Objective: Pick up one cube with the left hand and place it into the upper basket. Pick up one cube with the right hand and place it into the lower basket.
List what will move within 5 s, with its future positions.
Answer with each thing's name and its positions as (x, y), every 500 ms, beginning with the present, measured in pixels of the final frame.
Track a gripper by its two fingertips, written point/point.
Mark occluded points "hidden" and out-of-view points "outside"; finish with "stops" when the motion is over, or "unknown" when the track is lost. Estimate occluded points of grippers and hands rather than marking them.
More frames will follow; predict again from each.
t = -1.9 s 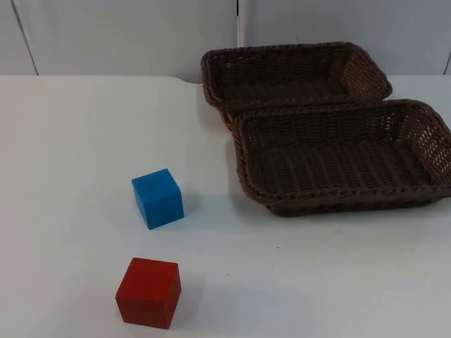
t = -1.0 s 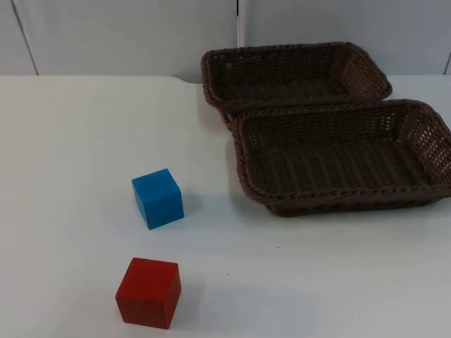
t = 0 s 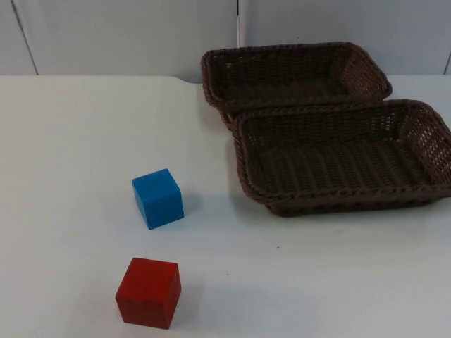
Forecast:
robot's left gripper: outside outside outside outside outside outside outside/(43, 93) (67, 90)/(128, 97) (122, 133)/(167, 156) (137, 173)/(174, 203) (156, 190)/(189, 223)

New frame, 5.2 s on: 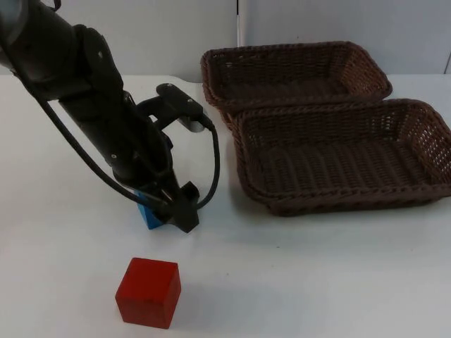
blue cube: (158, 199) (161, 204) (157, 147) (152, 90) (151, 78) (151, 76) (172, 57) (197, 33) (223, 10) (247, 43) (264, 71)
robot's left gripper: (156, 189)/(190, 223) (161, 198)/(180, 216) (157, 122)/(180, 138) (149, 67)/(177, 82) (149, 69)/(177, 84) (149, 66)/(177, 81) (156, 35)/(187, 46) (185, 6)/(216, 11) (217, 7)/(246, 8) (237, 26)/(263, 27) (259, 65)/(283, 68)

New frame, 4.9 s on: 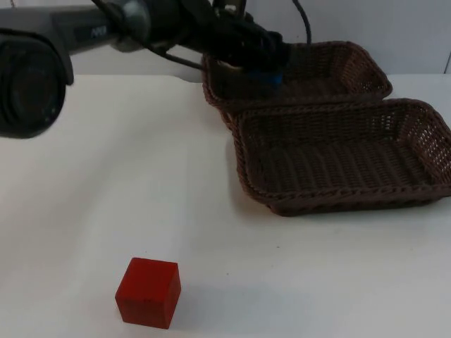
blue cube: (264, 68) (265, 82) stops
robot's left gripper: (259, 56)/(283, 59) (254, 68)/(277, 74) (253, 69)/(278, 74) (252, 49)/(293, 56) outside outside outside outside outside outside outside

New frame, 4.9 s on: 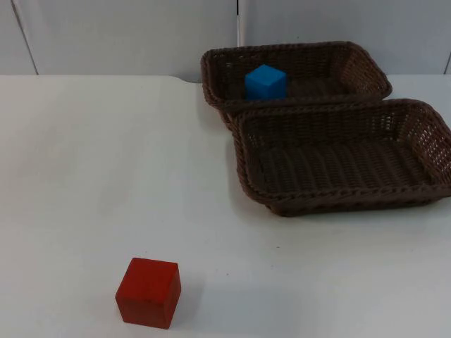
robot's right gripper: outside outside outside outside outside outside outside outside outside (442, 69)/outside (303, 192)/(341, 138)

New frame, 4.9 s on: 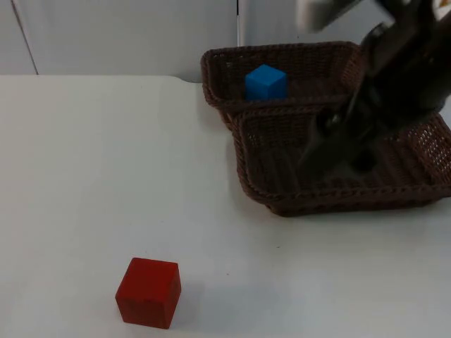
red cube: (149, 292) (149, 292) (149, 292) (149, 292) (149, 292) (141, 283) (133, 237) (141, 181) (205, 165) (271, 143) (334, 113)
robot's right gripper: (323, 163)/(368, 116) (229, 259)/(258, 191) (159, 282)/(184, 211) (148, 335)/(171, 265) outside/(166, 285) (145, 328)/(157, 291) (137, 236)/(151, 197) (140, 214)/(157, 175) (185, 207)/(203, 173) (266, 162)/(286, 139) (342, 119)/(365, 104)

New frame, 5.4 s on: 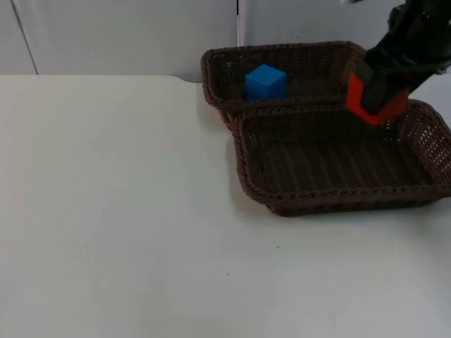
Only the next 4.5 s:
red cube: (377, 94) (371, 102) (365, 110) (361, 135) (358, 158) stops
robot's right gripper: (372, 107)/(396, 94) (366, 133)/(390, 121) (358, 127)/(383, 116) (351, 167)/(376, 158) (344, 173)/(379, 161) (357, 103)/(409, 89) (396, 21)/outside outside outside outside

